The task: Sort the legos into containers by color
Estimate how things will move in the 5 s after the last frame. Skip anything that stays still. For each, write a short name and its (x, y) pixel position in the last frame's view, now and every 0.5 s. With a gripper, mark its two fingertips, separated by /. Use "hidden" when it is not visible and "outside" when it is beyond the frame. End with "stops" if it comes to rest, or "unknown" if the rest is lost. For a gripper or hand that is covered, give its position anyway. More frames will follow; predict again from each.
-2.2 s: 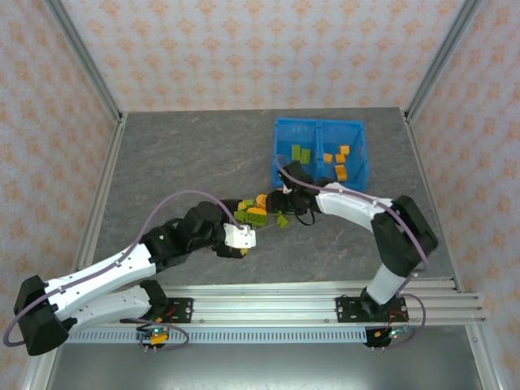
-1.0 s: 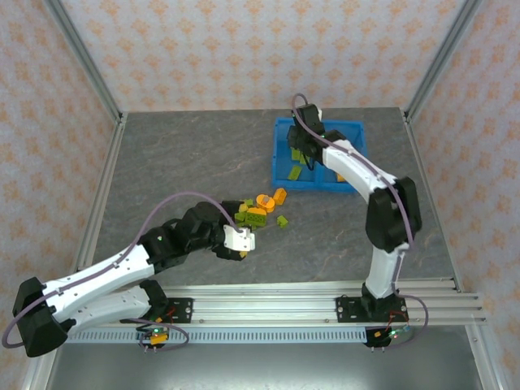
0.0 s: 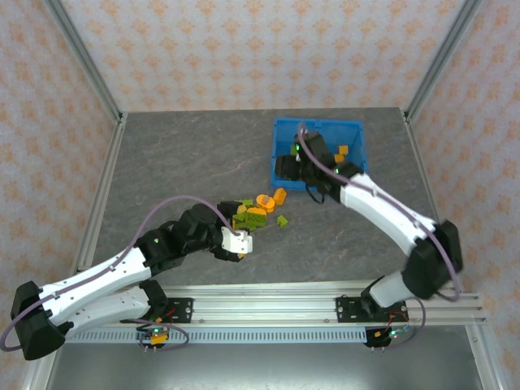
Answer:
small green lego brick: (282, 221) hidden hidden hidden (287, 155) stops
robot's left gripper: (246, 211)/(246, 244) (247, 214)/(246, 247) (246, 213)/(246, 246) (233, 190)/(246, 221) (215, 178)/(235, 205) (198, 168)/(225, 188) (222, 178)/(248, 191) (225, 228)/(244, 233) (237, 239)/(249, 241) (260, 231)/(269, 233) (344, 161)/(353, 166)
robot's right gripper: (281, 164)/(297, 166) (279, 227)/(296, 221) (278, 220)/(283, 218) (294, 162)/(300, 162) (286, 141)/(294, 144) (289, 149)/(304, 153) (299, 211)/(321, 210) (303, 215)/(326, 218) (306, 216)/(330, 219) (313, 222)/(337, 228) (361, 219)/(386, 236)

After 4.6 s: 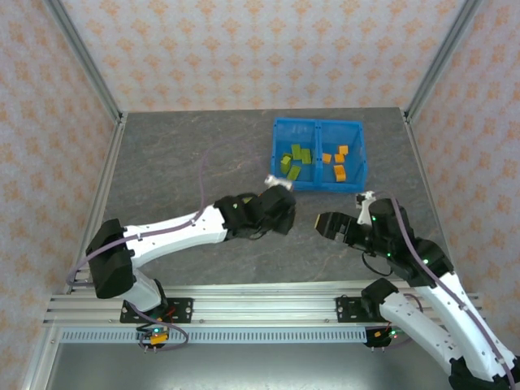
orange lego brick: hidden hidden hidden (279, 196) (279, 196) (279, 196) hidden hidden hidden (326, 165) (328, 165)
robot's left gripper: (279, 213)/(288, 216) (349, 160)/(358, 164) (329, 152)/(343, 159) (318, 140)/(335, 150) (246, 167)/(265, 202) (237, 227)/(235, 259) (235, 224)/(234, 255) (235, 221)/(235, 253) (223, 194)/(237, 224) (214, 188)/(233, 215) (197, 172)/(226, 188)
robot's right gripper: (319, 221)/(342, 228) (364, 219)/(389, 237) (364, 219)/(391, 236) (346, 207)/(375, 221) (293, 196)/(318, 210) (271, 194)/(292, 204) (276, 197)/(287, 202) (291, 203)/(299, 206) (341, 149)/(348, 154) (335, 154)/(345, 161) (342, 138)/(353, 148)

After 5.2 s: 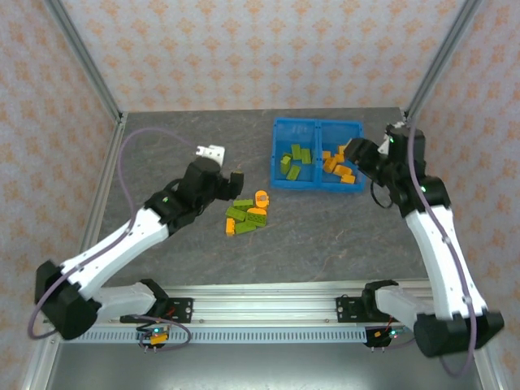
round orange lego piece: (262, 199) (262, 199) (262, 199) (263, 198) hidden hidden (346, 166) stops
robot's left gripper: (210, 169)/(237, 175) (252, 192)/(275, 194) (255, 198)/(271, 199) (256, 197)/(266, 199) (313, 139)/(325, 140) (335, 147)/(346, 151) (337, 133)/(359, 141) (261, 144)/(288, 168) (222, 212)/(227, 248) (215, 229)/(218, 261) (214, 227)/(219, 258)
robot's right gripper: (350, 147)/(362, 157) (344, 195)/(361, 204) (346, 206)/(364, 215) (346, 198)/(362, 210) (351, 194)/(366, 208) (358, 205)/(374, 219) (360, 210)/(377, 224) (336, 207)/(350, 220) (277, 216)/(299, 227) (246, 218)/(270, 230) (245, 222)/(262, 229)

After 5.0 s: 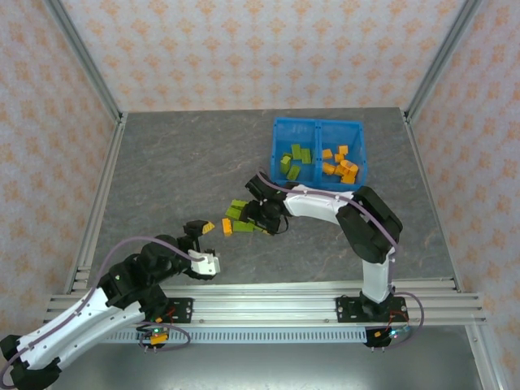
green lego brick: (256, 223) hidden hidden hidden hidden (284, 152) stops
green lego brick: (241, 205) (241, 205) (241, 205) (241, 205) (241, 205) (241, 205) hidden hidden hidden hidden (293, 148)
robot's left gripper: (214, 227)/(219, 258) (215, 225)/(222, 256) (214, 220)/(223, 251) (208, 214)/(223, 244) (197, 182)/(227, 199) (221, 187)/(250, 190) (231, 198)/(256, 200) (232, 205)/(250, 207) (268, 149)/(287, 151) (284, 132)/(301, 134) (282, 123)/(307, 127)
robot's right gripper: (245, 222)/(262, 229) (260, 203)/(276, 209) (295, 151)/(311, 157) (284, 138)/(304, 149) (297, 132)/(321, 143) (308, 190)/(334, 190) (308, 214)/(333, 214) (307, 209)/(333, 211) (313, 195)/(339, 199) (325, 196)/(351, 204) (323, 195)/(350, 204)

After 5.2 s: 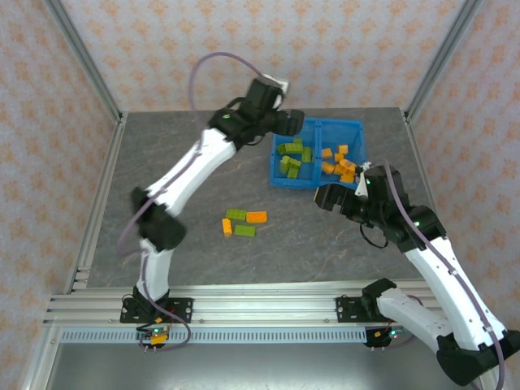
curved orange lego brick: (257, 217) (257, 217) (257, 217) (264, 202) (274, 184) (317, 207) (370, 247) (373, 250) (369, 247) (357, 212) (341, 164)
robot's left gripper: (269, 111)/(297, 117) (207, 170)/(229, 204) (208, 231)/(213, 267) (211, 233)/(216, 269) (214, 231)/(219, 267) (222, 210)/(235, 242) (209, 205)/(233, 225) (224, 206)/(246, 228) (218, 209)/(241, 230) (221, 209)/(243, 232) (209, 198)/(238, 210)
robot's right gripper: (320, 195)/(346, 204) (268, 211)/(297, 211) (246, 220)/(273, 217) (250, 219)/(269, 217) (261, 210)/(277, 209) (334, 148)/(348, 155) (330, 180)/(357, 193) (377, 224)/(394, 249) (372, 240)/(378, 251) (363, 211)/(367, 217) (342, 141)/(348, 144)

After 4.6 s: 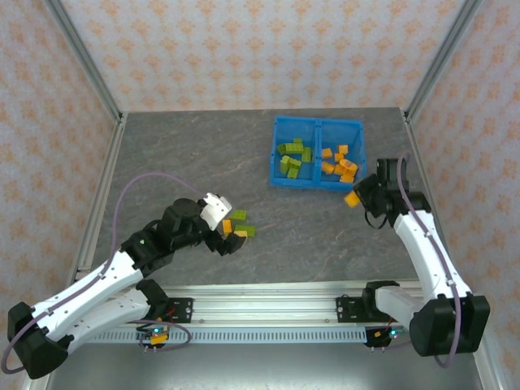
curved orange lego brick: (353, 197) (338, 155) (331, 155) (331, 155) (331, 155) (331, 155) hidden hidden (328, 156) stops
narrow orange lego brick: (227, 227) (227, 227) (227, 227) hidden hidden hidden hidden hidden (337, 154) stops
robot's left gripper: (225, 208)/(245, 232) (203, 200)/(233, 208) (190, 221)/(220, 219) (207, 229)/(230, 224) (223, 225)/(232, 223) (243, 191)/(249, 190) (318, 153)/(324, 153) (339, 142)/(344, 143) (339, 131)/(357, 136) (266, 124)/(292, 150) (212, 213)/(222, 249)
robot's right gripper: (360, 190)/(364, 195) (339, 138)/(345, 141) (333, 133)/(346, 138) (299, 180)/(315, 184) (285, 216)/(300, 216) (300, 201)/(318, 202) (341, 187)/(362, 194) (360, 197)/(381, 206) (356, 199)/(382, 208) (303, 201)/(331, 204) (240, 207)/(269, 207)

